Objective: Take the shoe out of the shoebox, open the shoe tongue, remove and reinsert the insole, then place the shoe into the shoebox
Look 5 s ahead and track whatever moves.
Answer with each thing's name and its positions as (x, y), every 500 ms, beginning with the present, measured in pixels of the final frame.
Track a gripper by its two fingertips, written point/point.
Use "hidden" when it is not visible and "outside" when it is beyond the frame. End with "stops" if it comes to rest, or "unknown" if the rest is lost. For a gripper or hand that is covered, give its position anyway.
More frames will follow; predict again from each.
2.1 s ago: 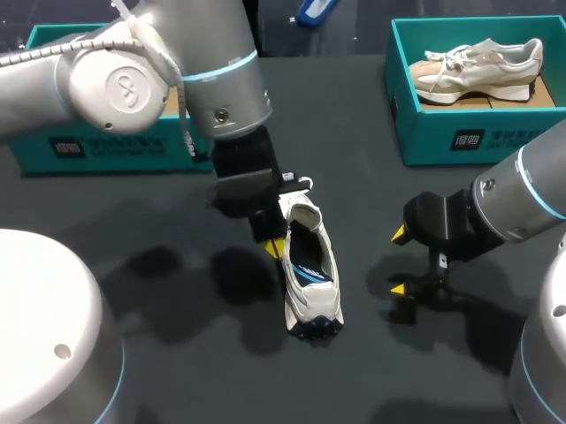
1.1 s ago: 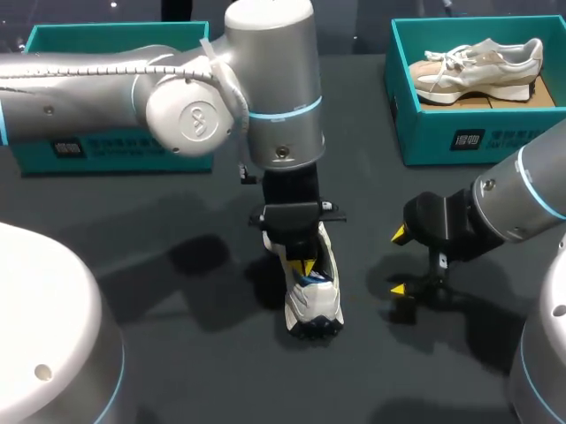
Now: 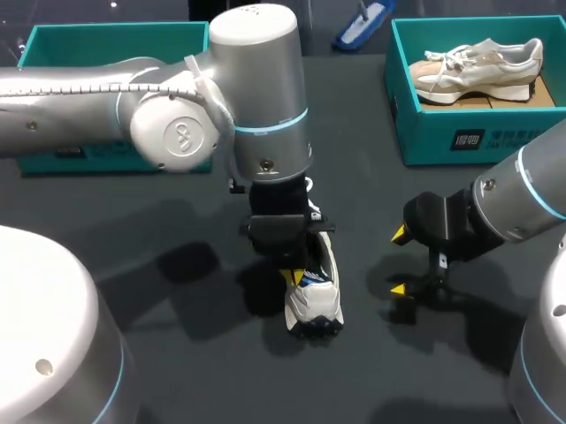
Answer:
robot's left gripper: (295, 281)/(295, 281) (303, 282)/(303, 282) (307, 287)/(307, 287) (313, 291)/(313, 291) (299, 283)/(299, 283) (303, 293)/(303, 293) (314, 283)/(314, 283) (301, 295)/(301, 295) (312, 288)/(312, 288) (302, 291)/(302, 291) (307, 294)/(307, 294)
robot's right gripper: (396, 293)/(396, 248) (396, 293)/(396, 248) (396, 293)/(396, 248) (396, 293)/(396, 248) (396, 293)/(396, 249) (396, 293)/(396, 249) (396, 293)/(396, 249) (396, 293)/(396, 249) (396, 293)/(396, 249) (396, 293)/(396, 249) (407, 290)/(406, 247)

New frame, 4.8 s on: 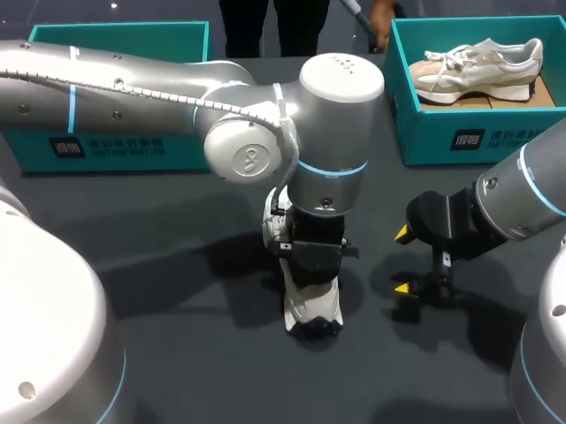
robot's left gripper: (305, 293)/(305, 293) (313, 290)/(313, 290) (314, 270)/(314, 270) (312, 257)/(301, 258) (318, 251)/(293, 256) (331, 243)/(283, 253) (331, 237)/(282, 247) (323, 215)/(277, 225) (309, 190)/(285, 196) (316, 205)/(301, 209) (315, 233)/(301, 236)
robot's right gripper: (400, 292)/(399, 248) (416, 288)/(416, 244) (419, 292)/(420, 247) stops

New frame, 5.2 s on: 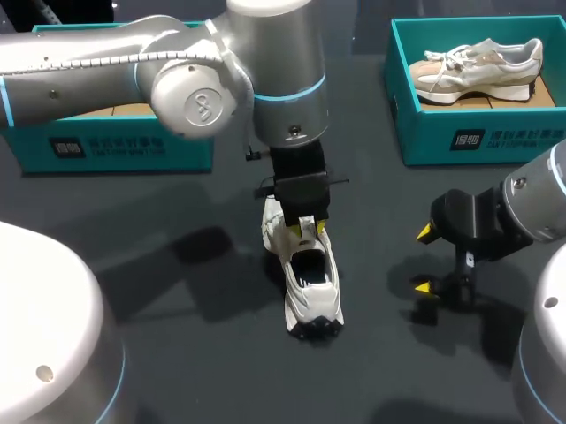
robot's left gripper: (315, 231)/(301, 234) (319, 251)/(306, 254) (321, 238)/(278, 250) (320, 238)/(270, 260) (315, 239)/(280, 276) (304, 244)/(293, 289) (319, 260)/(319, 306) (315, 277)/(320, 313) (317, 294)/(325, 327) (313, 299)/(322, 333) (317, 305)/(324, 335)

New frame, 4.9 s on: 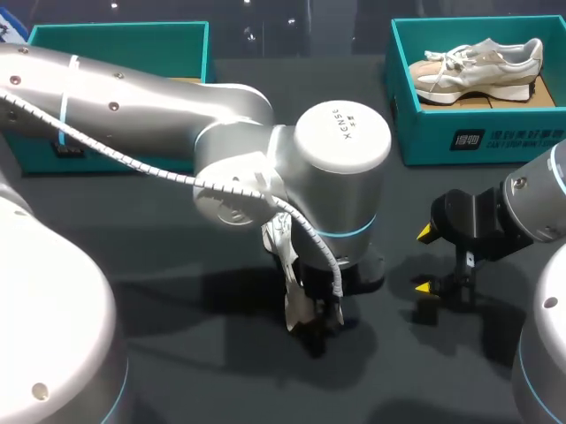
white sneaker: (303, 263) (302, 251) (302, 239) (301, 227) (274, 165) (239, 120) (215, 101) (170, 74) (126, 48) (100, 33) (79, 22)
black insole with blue stripes: (302, 261) (302, 249) (301, 238) (301, 226) hidden hidden hidden hidden hidden hidden hidden
robot's left gripper: (316, 304)/(323, 335) (317, 312)/(322, 334) (317, 320)/(319, 329) (315, 295)/(316, 304) (287, 233)/(288, 241) (240, 169)/(240, 176) (207, 146)/(206, 152) (140, 110)/(138, 115) (94, 76)/(90, 81) (66, 61)/(62, 65) (37, 46)/(32, 50)

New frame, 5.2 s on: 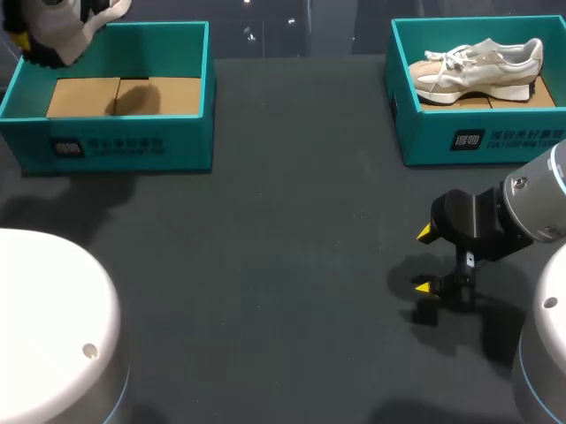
white sneaker: (71, 18) (75, 19) (79, 20) (84, 22) (92, 32) (97, 43) (102, 52) (107, 66) (112, 89) (118, 105) (122, 112)
robot's left gripper: (31, 44)/(24, 48) (16, 45)/(7, 48) (1, 37)/outside outside (6, 39)/outside (13, 41)/(4, 40) (28, 55)/(19, 53) (35, 71)/(26, 69) (35, 91)/(26, 89) (44, 108)/(36, 106) (51, 114)/(43, 113)

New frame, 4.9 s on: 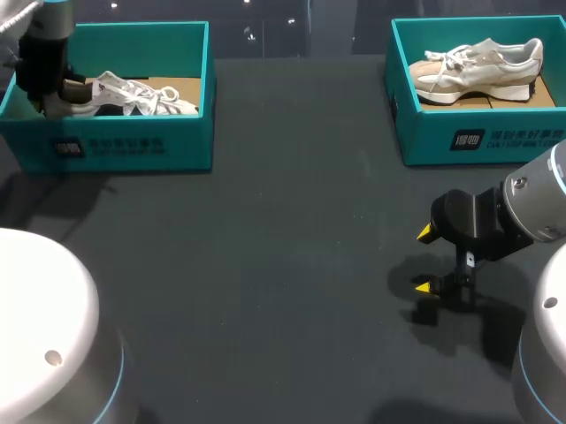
robot's left gripper: (50, 113)/(42, 111) (55, 121)/(47, 119) (57, 127)/(47, 125) (67, 124)/(43, 119) (68, 103)/(23, 96) (48, 75)/outside (38, 62)/outside stops
robot's right gripper: (420, 292)/(421, 247) (420, 292)/(421, 247) (420, 292)/(421, 247) (420, 292)/(421, 247) (420, 292)/(421, 247) (420, 292)/(421, 247) (420, 292)/(421, 247) (420, 283)/(423, 238) (435, 206)/(454, 176) (440, 179)/(466, 153) (453, 144)/(491, 123)

